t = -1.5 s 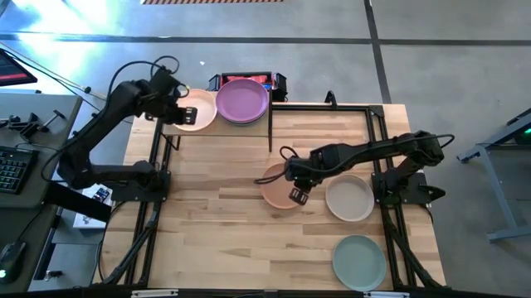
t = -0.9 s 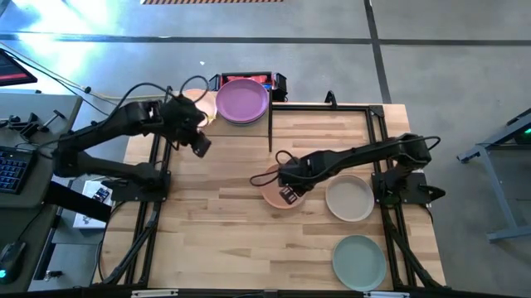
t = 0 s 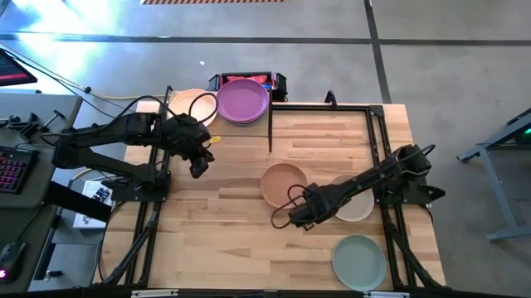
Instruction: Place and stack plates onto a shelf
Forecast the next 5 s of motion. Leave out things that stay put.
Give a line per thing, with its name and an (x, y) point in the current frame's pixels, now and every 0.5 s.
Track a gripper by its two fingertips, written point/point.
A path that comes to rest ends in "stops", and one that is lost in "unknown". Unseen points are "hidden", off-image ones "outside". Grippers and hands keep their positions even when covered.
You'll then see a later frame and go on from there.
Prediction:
beige plate: (349, 198) (349, 198) (349, 198) (348, 198) (345, 199) (336, 201) (308, 208) (295, 209) (295, 210) (298, 215) (301, 219)
robot's left gripper: (213, 156)/(214, 159) (213, 156)/(214, 159) (213, 155)/(214, 158) (216, 156)/(217, 158) (225, 158)/(226, 160) (230, 158)/(232, 160) (247, 165)/(248, 167) (257, 175)/(256, 177) (263, 176)/(261, 181) (276, 192)/(271, 199) (276, 199)/(271, 205)
robot's right gripper: (323, 211)/(326, 209) (328, 213)/(332, 210) (333, 214)/(337, 211) (335, 214)/(335, 214) (333, 214)/(333, 214) (332, 213)/(332, 213) (319, 224)/(319, 224) (313, 228)/(313, 228) (321, 225)/(321, 225) (328, 231)/(328, 231) (330, 232)/(330, 232)

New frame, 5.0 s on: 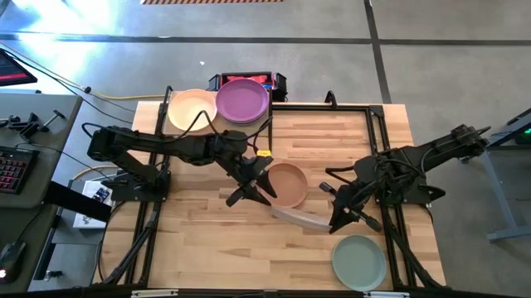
beige plate: (301, 219) (298, 215) (295, 211) (291, 206) (291, 200) (283, 186) (247, 145) (218, 117) (200, 106) (194, 107) (193, 110)
robot's left gripper: (276, 199)/(271, 205) (274, 204)/(269, 211) (275, 204)/(270, 210) (275, 204)/(273, 206) (278, 202)/(277, 203) (271, 191)/(270, 193) (239, 155)/(239, 157) (203, 121)/(204, 122) (192, 117)/(193, 119) (192, 116)/(193, 118) (196, 119)/(197, 121)
robot's right gripper: (330, 232)/(330, 232) (325, 226)/(325, 226) (320, 219)/(320, 219) (317, 215)/(317, 215) (312, 208)/(308, 203) (324, 195)/(318, 186) (325, 189)/(320, 180) (322, 186)/(319, 176) stops

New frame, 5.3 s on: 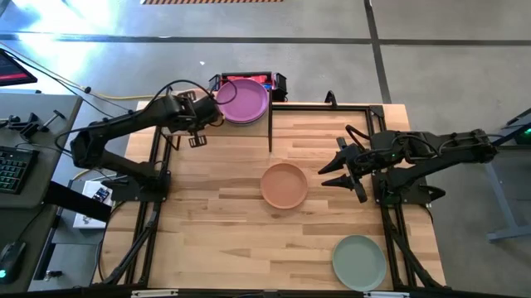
green plate: (359, 262) (359, 262) (359, 262) (359, 262) (359, 262) (359, 262) (359, 262) (359, 262) (359, 262) (349, 255) (339, 248)
robot's left gripper: (198, 118)/(198, 120) (200, 121)/(201, 126) (201, 127)/(204, 133) (202, 127)/(205, 133) (219, 143)/(222, 148) (241, 164)/(242, 170) (242, 168)/(243, 174) (242, 168)/(243, 174) (242, 167)/(243, 174) (243, 163)/(244, 170) (243, 163)/(244, 169)
robot's right gripper: (321, 184)/(318, 174) (321, 184)/(318, 174) (321, 184)/(318, 174) (322, 185)/(320, 176) (318, 195)/(319, 188) (341, 225)/(340, 217) (346, 240)/(344, 231) (348, 241)/(345, 232) (350, 237)/(348, 231) (350, 234)/(350, 234) (344, 230)/(344, 230)

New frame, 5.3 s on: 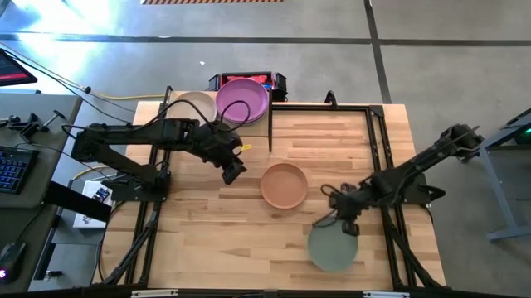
green plate: (333, 244) (306, 212) (299, 190) (295, 190) (292, 191) (289, 191) (285, 192) (270, 185) (242, 148) (208, 104) (200, 104)
robot's left gripper: (243, 164)/(246, 170) (258, 169)/(262, 173) (266, 175)/(269, 179) (270, 179)/(274, 183) (270, 179)/(274, 182) (271, 179)/(274, 182) (271, 180)/(273, 181) (254, 174)/(255, 175) (224, 139)/(226, 140) (181, 100)/(183, 100) (167, 97)/(169, 97)
robot's right gripper: (336, 219)/(336, 219) (320, 191)/(320, 191) (317, 175)/(317, 175) (313, 174)/(313, 174) (311, 177)/(311, 177) (307, 176)/(307, 176) stops

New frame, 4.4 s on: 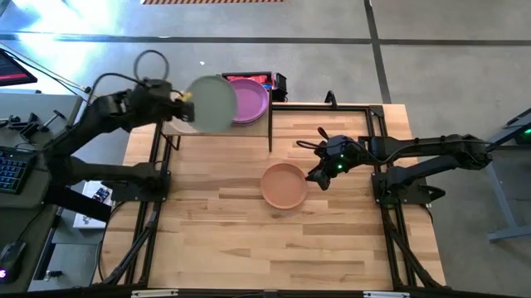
green plate: (210, 104) (202, 104) (194, 104) (191, 104) (191, 105) (191, 110) stops
robot's left gripper: (189, 105)/(190, 105) (168, 96)/(170, 96) (171, 102)/(173, 102) (170, 106)/(172, 105) (171, 108)/(175, 107) (163, 115)/(169, 114) (166, 123)/(171, 122) (171, 125)/(176, 125) (176, 128)/(181, 128) stops

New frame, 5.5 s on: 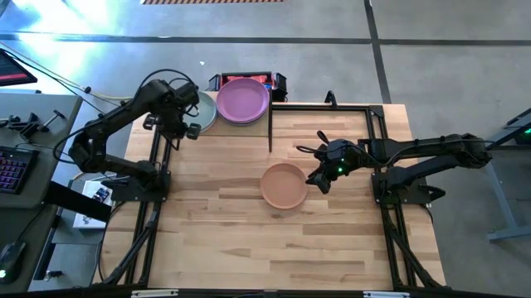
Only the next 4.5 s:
terracotta plate: (284, 185) (284, 185) (284, 185) (284, 185) (284, 185) (284, 185) (284, 185) (284, 185) (287, 193) (291, 201)
robot's left gripper: (175, 139)/(178, 140) (176, 134)/(178, 134) (176, 131)/(176, 131) (179, 136)/(179, 136) (210, 146)/(210, 146) (232, 157)/(232, 157) (243, 173)/(243, 173) (249, 179)/(249, 179) stops

